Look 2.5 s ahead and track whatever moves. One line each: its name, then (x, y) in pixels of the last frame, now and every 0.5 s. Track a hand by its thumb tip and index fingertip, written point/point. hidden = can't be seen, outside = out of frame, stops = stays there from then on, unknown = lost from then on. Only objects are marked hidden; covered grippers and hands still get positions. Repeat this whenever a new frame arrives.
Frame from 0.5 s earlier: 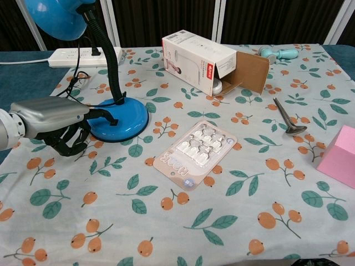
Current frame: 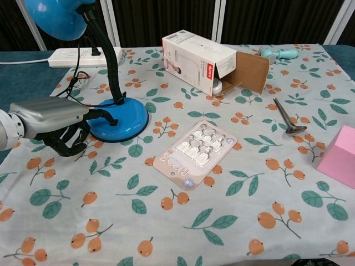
left robot hand: (85, 146)/(114, 122) (84, 145)/(113, 122) (84, 146)/(114, 122) (84, 145)/(113, 120) (78, 127)/(108, 94) (53, 97)/(88, 44)

